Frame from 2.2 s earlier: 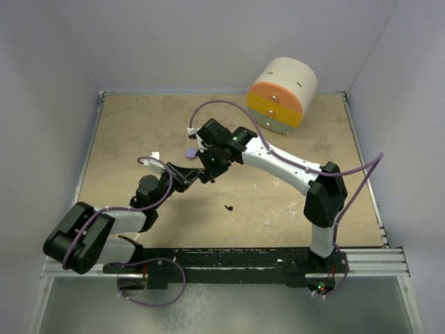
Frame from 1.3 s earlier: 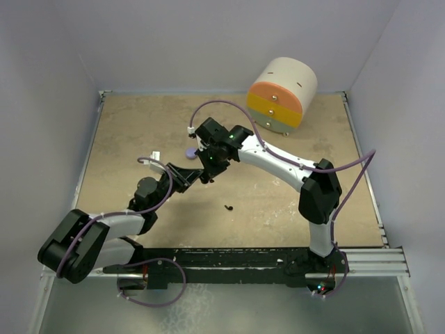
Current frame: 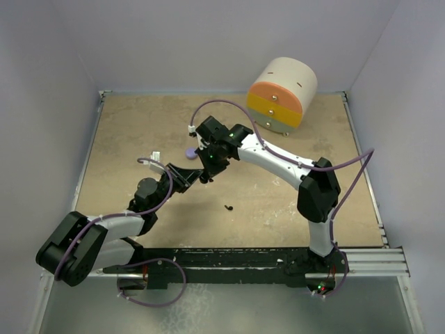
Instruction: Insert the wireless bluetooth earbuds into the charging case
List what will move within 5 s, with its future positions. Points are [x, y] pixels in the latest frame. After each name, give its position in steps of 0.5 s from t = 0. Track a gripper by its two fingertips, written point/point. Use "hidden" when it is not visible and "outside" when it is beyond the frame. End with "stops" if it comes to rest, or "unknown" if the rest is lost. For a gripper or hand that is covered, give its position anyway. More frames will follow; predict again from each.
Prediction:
black earbud: [211, 180] [210, 179] [210, 179] [211, 178] [215, 171] [218, 175] [216, 174] stops
robot's right gripper: [209, 176]/[209, 176] [208, 176]/[209, 175] [208, 175]/[209, 175] [209, 175]/[209, 175] [213, 167]/[213, 167] [215, 171]/[216, 171] [214, 171]/[214, 171] stops

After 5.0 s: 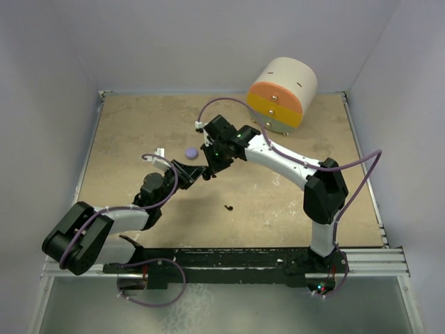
black charging case: [207, 174] [206, 174] [205, 173] [204, 173] [205, 174] [208, 175] [208, 173] [211, 175] [212, 174] [215, 172] [217, 169]
robot's left gripper: [203, 168]/[205, 167] [204, 168]/[205, 167] [202, 168]/[204, 167] [202, 168]/[203, 167] [203, 168]/[204, 167] [205, 169]/[206, 168] [205, 168]/[206, 166] [207, 169]/[208, 167] [209, 169]/[210, 167] [211, 166]/[212, 165] [214, 163]/[215, 161]
robot's right gripper: [211, 173]/[211, 173] [211, 173]/[211, 172] [209, 172]/[209, 172] [207, 173]/[208, 172] [208, 173]/[210, 172] [210, 174]/[214, 172] [210, 173]/[216, 170] [210, 165]/[225, 159] [223, 164]/[246, 159] [220, 159]/[243, 155] [227, 167]/[250, 162]

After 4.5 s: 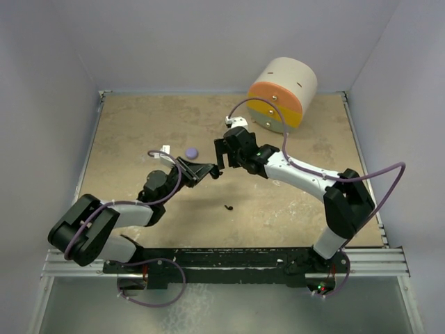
black charging case: [215, 172] [217, 168] [204, 162] [200, 174] [199, 176] [199, 177] [199, 180] [201, 181] [202, 183] [204, 185] [205, 188]
robot's left gripper: [211, 166]/[212, 165] [214, 163]/[215, 161] [201, 157]/[202, 156] [196, 169]/[197, 167] [196, 171]/[197, 169] [195, 172]/[196, 170] [195, 174]/[196, 172] [199, 176]/[200, 174] [201, 177]/[202, 177] [202, 179]/[203, 179] [202, 184]/[204, 184]
robot's right gripper: [221, 160]/[244, 155] [227, 167]/[251, 163] [228, 184]/[250, 179] [220, 211]/[238, 206] [222, 211]/[237, 207] [227, 208]/[235, 206] [229, 208]/[232, 207] [218, 195]/[221, 194] [222, 172]/[225, 170] [214, 170]/[217, 169] [219, 179]/[221, 178]

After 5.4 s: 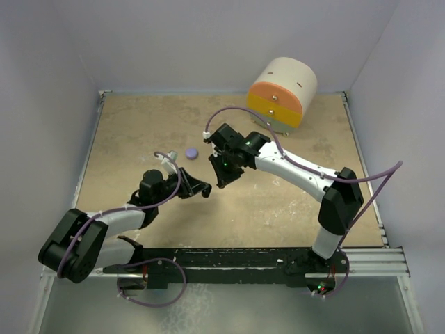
robot's left gripper: [206, 185]/[208, 184] [207, 185]/[209, 184] [209, 185]/[211, 184] [211, 184]/[213, 183] [211, 183]/[213, 183] [211, 185]/[213, 184] [212, 183]/[214, 182] stops

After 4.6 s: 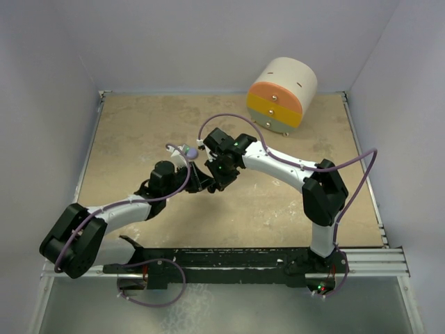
black charging case: [211, 186] [211, 186] [210, 188] [210, 187] [212, 184] [206, 178] [201, 180] [205, 181] [209, 181] stops
black earbud: [218, 189] [218, 189] [218, 191] [219, 188] [221, 181] [218, 181] [212, 182] [216, 181] stops
robot's left gripper: [213, 181]/[215, 180] [213, 180]/[215, 180] [213, 182]/[215, 182] [211, 180]/[213, 180] [212, 178]/[214, 178] [204, 172]/[207, 172] [199, 175]/[201, 175] [203, 175]/[206, 175] [209, 176]/[211, 176] [211, 175]/[213, 176] [212, 174]/[215, 175]

